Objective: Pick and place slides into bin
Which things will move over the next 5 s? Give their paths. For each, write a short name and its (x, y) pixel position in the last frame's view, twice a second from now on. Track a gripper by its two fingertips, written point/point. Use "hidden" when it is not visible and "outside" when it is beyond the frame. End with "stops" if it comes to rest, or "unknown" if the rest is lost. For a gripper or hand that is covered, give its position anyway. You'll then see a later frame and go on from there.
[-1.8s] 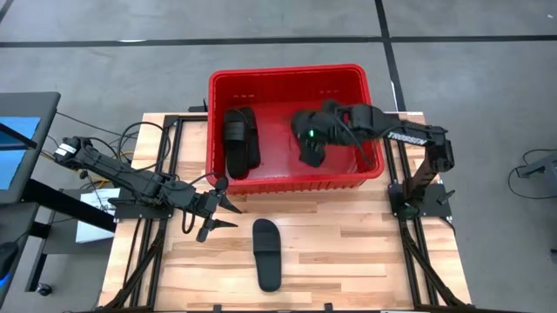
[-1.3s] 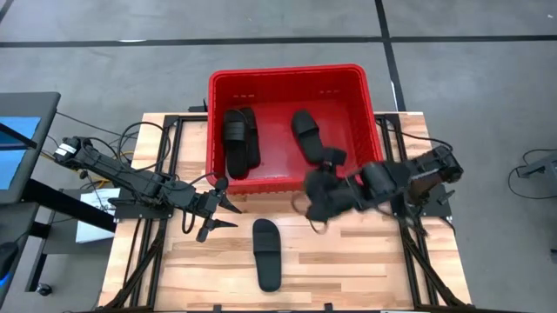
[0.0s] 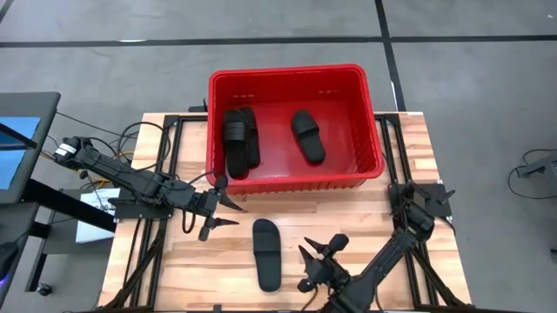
robot's right gripper: (300, 244)/(305, 237) (301, 257)/(304, 253) (300, 252)/(300, 252) (288, 269)/(288, 269) (283, 257)/(283, 257) (284, 247)/(284, 246) (283, 253)/(284, 242) (283, 257)/(284, 242) (278, 256)/(279, 242) (276, 244)/(277, 236) (278, 244)/(278, 244)

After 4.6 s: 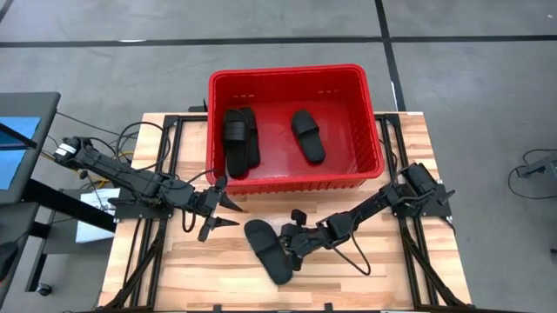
black slide sandal: (268, 252) (274, 261) (282, 266) (297, 242) (305, 205) (307, 170) (308, 135) (308, 130) stops
robot's right gripper: (276, 241)/(277, 237) (280, 248)/(280, 248) (283, 254)/(283, 254) (302, 233)/(302, 233) (319, 166)/(319, 166) (332, 105)/(332, 105) (321, 109)/(321, 109) (317, 116)/(317, 116) stops

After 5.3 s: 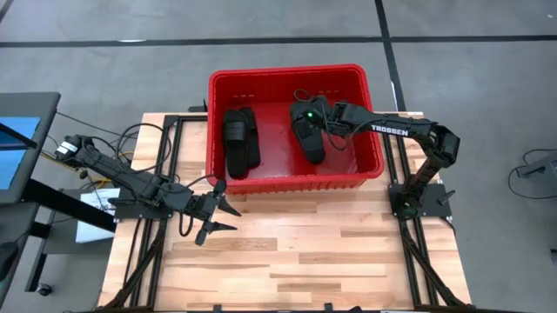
robot's right gripper: (315, 115)/(315, 115) (315, 116)/(315, 116) (315, 116)/(315, 116) (315, 117)/(315, 117) (318, 119)/(318, 119) (319, 122)/(319, 122) (317, 127)/(317, 127) (318, 128)/(318, 128) (319, 121)/(319, 121) (324, 112)/(324, 112) (327, 119)/(327, 119)

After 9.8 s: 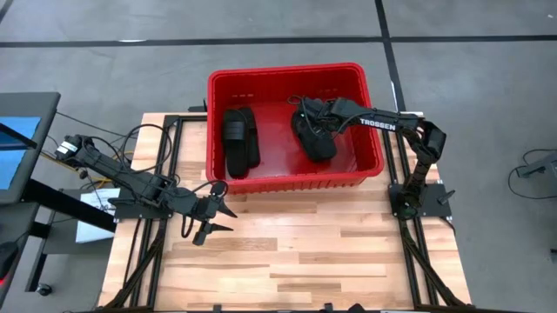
robot's right gripper: (320, 126)/(327, 121) (321, 128)/(328, 123) (321, 130)/(328, 123) (320, 126)/(328, 119) (320, 126)/(327, 119) (320, 126)/(327, 119) (320, 127)/(328, 120) (319, 125)/(327, 118) (320, 119)/(328, 112) (317, 106)/(326, 99) (311, 83)/(321, 74)

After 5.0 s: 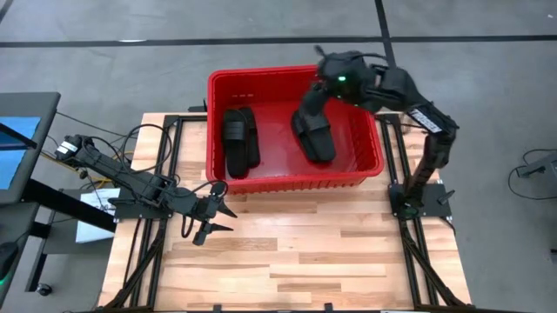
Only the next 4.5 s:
robot's left gripper: (237, 218)/(234, 229) (237, 218)/(234, 229) (237, 223)/(231, 235) (190, 224)/(180, 236) (195, 227)/(187, 237) (200, 226)/(192, 236) (207, 215)/(201, 226) stops
robot's right gripper: (311, 83)/(321, 74) (322, 90)/(330, 78) (338, 118)/(344, 105) (347, 164)/(349, 152) (346, 198)/(345, 186) (350, 217)/(347, 205) (351, 226)/(348, 215) stops

